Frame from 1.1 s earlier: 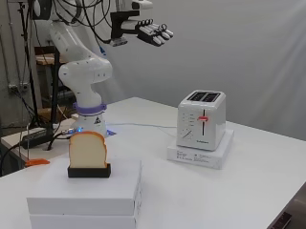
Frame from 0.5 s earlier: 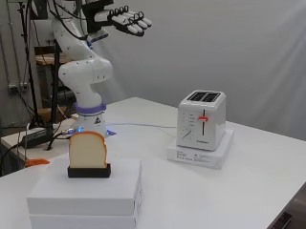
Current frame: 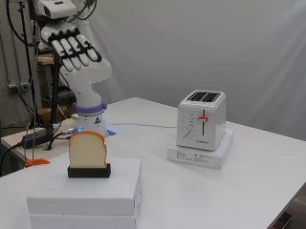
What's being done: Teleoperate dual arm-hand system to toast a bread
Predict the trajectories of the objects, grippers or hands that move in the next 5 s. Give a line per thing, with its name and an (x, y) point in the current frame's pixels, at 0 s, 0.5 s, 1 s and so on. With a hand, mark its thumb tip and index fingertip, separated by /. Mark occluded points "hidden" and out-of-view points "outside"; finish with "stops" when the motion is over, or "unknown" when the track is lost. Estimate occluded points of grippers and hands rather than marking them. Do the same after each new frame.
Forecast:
slice of bread: (88, 152) (88, 152) (103, 138) (141, 112) (224, 75) (213, 81) (214, 90) (217, 92) (217, 92) (215, 93) (213, 96)
five-fingered robot hand: (88, 60)/(99, 61) (85, 123)/(90, 132) (102, 124)/(113, 131) (134, 98)/(148, 97) (215, 68)/(234, 66) (205, 70)/(222, 73) (207, 80)/(229, 83) (213, 82)/(232, 89) (223, 75)/(241, 82) (217, 80)/(231, 89) (212, 86)/(229, 93)

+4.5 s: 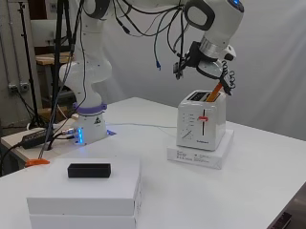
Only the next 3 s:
slice of bread: (215, 93) (213, 96) (211, 98) (209, 101) (209, 104) (209, 110) (209, 110)
red toaster lever: (203, 119) (203, 119) (203, 119) (203, 119) hidden (202, 132) (202, 132)
five-fingered robot hand: (217, 80)/(231, 89) (212, 86)/(229, 93) (208, 92)/(226, 97) (205, 101)/(223, 107) (205, 124)/(223, 139) (203, 118)/(219, 135) (200, 51)/(218, 55)

